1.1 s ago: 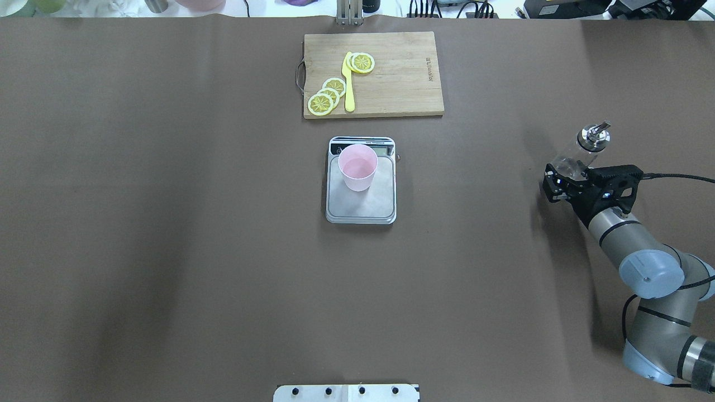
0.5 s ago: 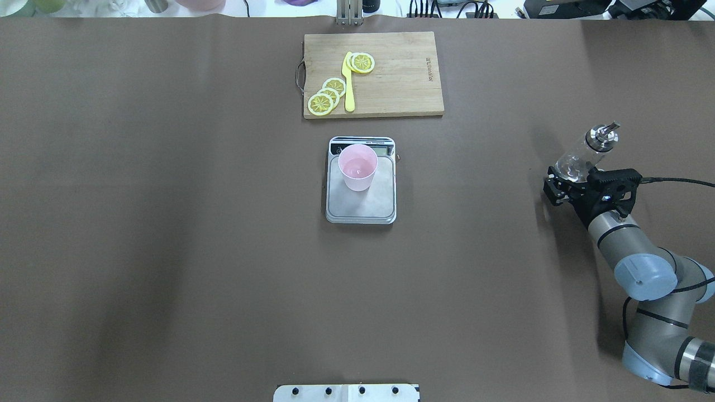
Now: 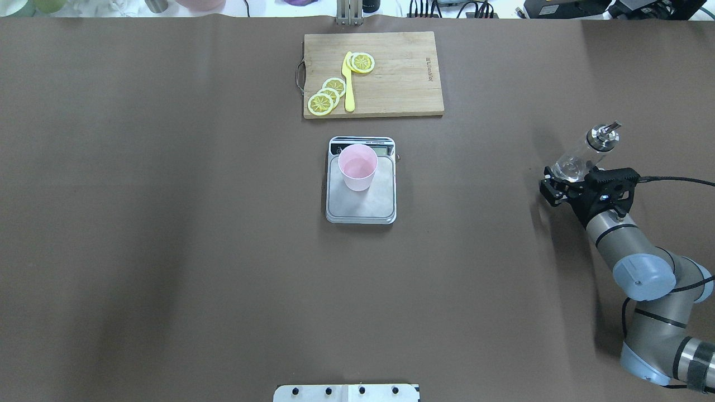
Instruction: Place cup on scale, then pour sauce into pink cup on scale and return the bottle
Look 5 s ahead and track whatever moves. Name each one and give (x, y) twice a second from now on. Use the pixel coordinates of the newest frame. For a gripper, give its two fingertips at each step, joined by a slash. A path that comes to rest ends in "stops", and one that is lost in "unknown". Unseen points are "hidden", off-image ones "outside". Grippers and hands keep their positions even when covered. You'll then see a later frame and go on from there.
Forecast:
robot's right gripper: (547, 168)/(586, 163) (548, 172)/(588, 167) (558, 192)/(597, 186) (584, 201)/(625, 193) (613, 194)/(655, 186) (670, 168)/(714, 158) outside outside outside outside outside

